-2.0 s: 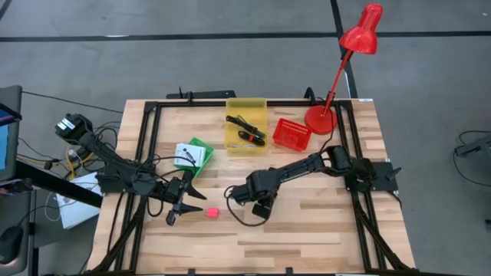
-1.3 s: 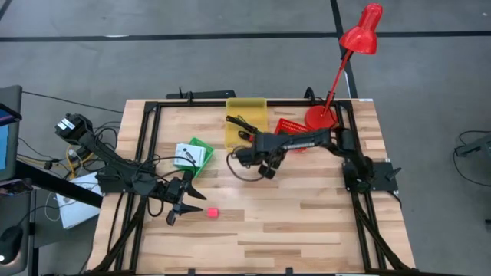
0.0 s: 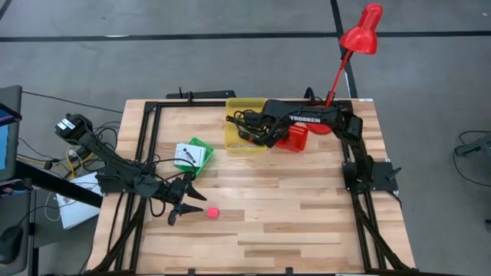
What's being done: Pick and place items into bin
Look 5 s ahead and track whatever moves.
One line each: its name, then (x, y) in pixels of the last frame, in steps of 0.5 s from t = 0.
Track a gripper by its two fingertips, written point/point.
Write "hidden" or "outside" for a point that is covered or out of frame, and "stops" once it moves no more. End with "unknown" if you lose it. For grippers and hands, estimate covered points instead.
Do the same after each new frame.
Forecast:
robot's left gripper: (207, 200)/(204, 210) (207, 200)/(204, 209) (208, 196)/(206, 204) (216, 196)/(216, 205) (210, 201)/(209, 211) (213, 200)/(212, 210) (214, 200)/(214, 213) (214, 205)/(212, 218) stops
robot's right gripper: (282, 132)/(289, 125) (281, 144)/(283, 136) (281, 166)/(281, 159) (296, 154)/(298, 147) (304, 155)/(306, 148) (301, 158)/(303, 150) stops

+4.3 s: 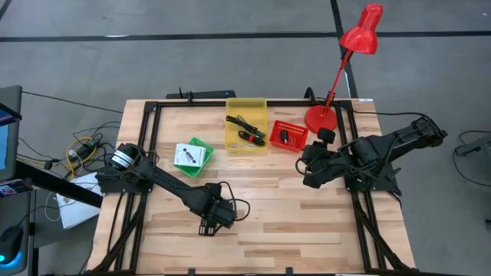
robot's left gripper: (214, 206)/(212, 218) (214, 208)/(212, 221) (214, 208)/(212, 220) (215, 211)/(213, 218) (229, 191)/(227, 198) (244, 154)/(243, 161) (249, 139)/(249, 146) (268, 127)/(268, 134) (275, 117)/(275, 126) (274, 123)/(273, 132) (275, 121)/(274, 131)
robot's right gripper: (300, 158)/(302, 151) (300, 158)/(302, 151) (299, 158)/(301, 151) (299, 158)/(301, 151) (300, 158)/(302, 151) (304, 160)/(306, 153) (301, 163)/(303, 156) (300, 152)/(305, 147) (304, 143)/(309, 138) (301, 136)/(310, 129) (279, 148)/(283, 140)

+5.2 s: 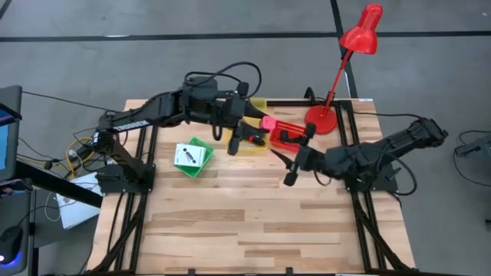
pink cube-shaped charger: (268, 123) (265, 126) (262, 130) stops
robot's left gripper: (271, 119)/(270, 130) (264, 129)/(262, 139) stops
robot's right gripper: (272, 149)/(276, 139) (264, 145)/(268, 132) (270, 141)/(273, 131) (271, 137)/(276, 128) (270, 139)/(276, 131) (261, 133)/(267, 125) (262, 128)/(268, 119) (261, 131)/(268, 122) (260, 142)/(267, 134) (258, 142)/(263, 135) (257, 139)/(263, 131)

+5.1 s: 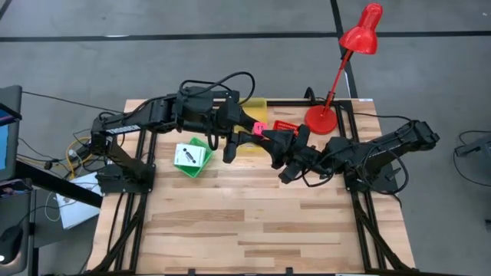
pink cube-shaped charger: (260, 130) (260, 130) (260, 129) (260, 128) (260, 126) (262, 125) (263, 119) (267, 110) (271, 101) (278, 109) (283, 116)
robot's left gripper: (262, 127)/(262, 136) (262, 128)/(262, 138) (262, 128)/(262, 138) (263, 127)/(263, 137) (262, 124)/(263, 135) (262, 122)/(263, 137) (260, 115)/(262, 130) (256, 105)/(261, 120) (252, 102)/(258, 117) stops
robot's right gripper: (257, 139)/(263, 131) (257, 139)/(262, 132) (259, 134)/(263, 129) (260, 133)/(264, 128) (261, 132)/(264, 127) (262, 129)/(265, 124) (263, 123)/(266, 118) (266, 119)/(269, 113) (269, 106)/(271, 100) (277, 108)/(279, 101) (285, 123)/(285, 115)

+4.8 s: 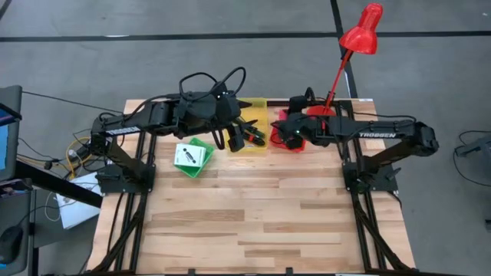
pink cube-shaped charger: (283, 116) hidden hidden hidden (293, 140) (295, 143) stops
robot's left gripper: (251, 105)/(257, 119) (252, 105)/(257, 119) (251, 105)/(257, 120) (251, 106)/(256, 120) (251, 106)/(256, 120) (244, 115)/(248, 129) (211, 96)/(212, 112) (173, 103)/(176, 115) (170, 123)/(172, 133) (175, 130)/(177, 139) (179, 132)/(182, 141)
robot's right gripper: (283, 118)/(283, 110) (290, 127)/(290, 119) (297, 132)/(297, 124) (296, 135)/(297, 127) (296, 136)/(297, 126) (295, 137)/(297, 127) (281, 153)/(279, 143) (295, 153)/(292, 141) (316, 160)/(311, 147) (336, 161)/(330, 147) (372, 164)/(365, 151)

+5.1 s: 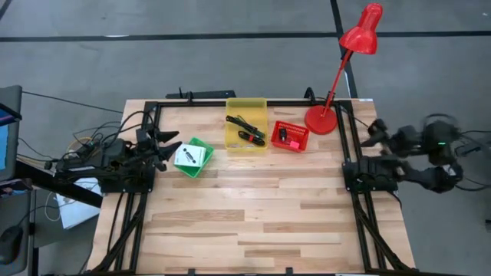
robot's left gripper: (179, 132)/(182, 141) (180, 133)/(182, 142) (182, 137)/(185, 147) (182, 137)/(185, 146) (182, 148)/(185, 156) (182, 148)/(185, 156) (186, 155)/(184, 167) (185, 174)/(178, 185) (190, 174)/(185, 186) stops
robot's right gripper: (366, 160)/(359, 147) (326, 164)/(322, 152) (309, 158)/(308, 148) stops

